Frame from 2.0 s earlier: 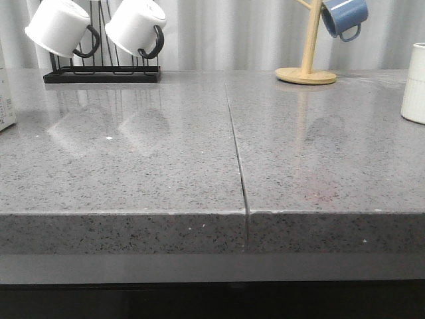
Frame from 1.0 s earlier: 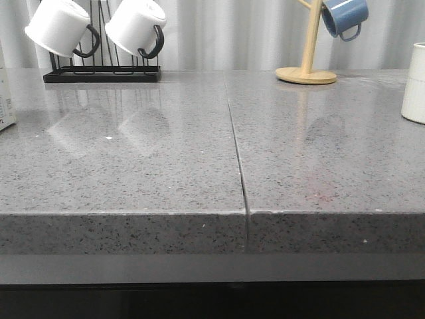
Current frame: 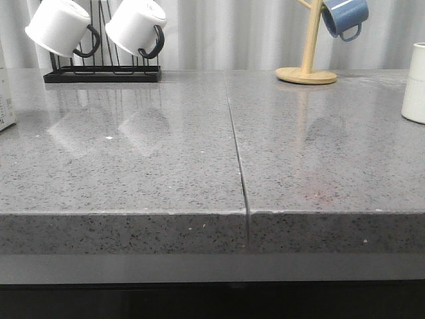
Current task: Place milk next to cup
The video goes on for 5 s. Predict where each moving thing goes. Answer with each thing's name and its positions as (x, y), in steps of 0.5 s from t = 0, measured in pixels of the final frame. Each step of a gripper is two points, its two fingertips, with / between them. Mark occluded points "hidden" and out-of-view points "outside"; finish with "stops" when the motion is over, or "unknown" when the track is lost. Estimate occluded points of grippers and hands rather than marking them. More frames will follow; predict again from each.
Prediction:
cream HOME mug: (420, 84) (420, 84) (420, 84) (420, 83) (405, 47) (271, 53) (242, 78) (241, 83) (244, 86) stops
robot's right gripper: outside outside outside outside outside (299, 56)/(301, 56) (271, 79)/(273, 79) (269, 86)/(272, 86) (266, 86)/(275, 85) (291, 79)/(301, 78) (362, 36)/(375, 35)

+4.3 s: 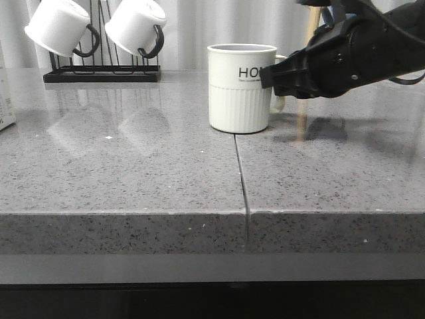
blue and white milk carton: (4, 92) (4, 92) (4, 92) (4, 92) (4, 92) (4, 92) (4, 91) (18, 87) (88, 72) (158, 57) (172, 63)
robot's left gripper: outside outside outside outside outside outside outside outside outside (146, 31)/(183, 27) (157, 40)/(197, 35)
robot's right gripper: (278, 85)/(288, 84) (320, 52)/(332, 51) outside outside outside outside outside outside outside stops

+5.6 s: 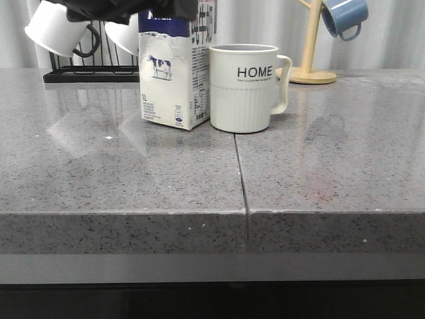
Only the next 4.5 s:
robot's left gripper: (140, 29)/(189, 23) outside outside outside outside outside stops

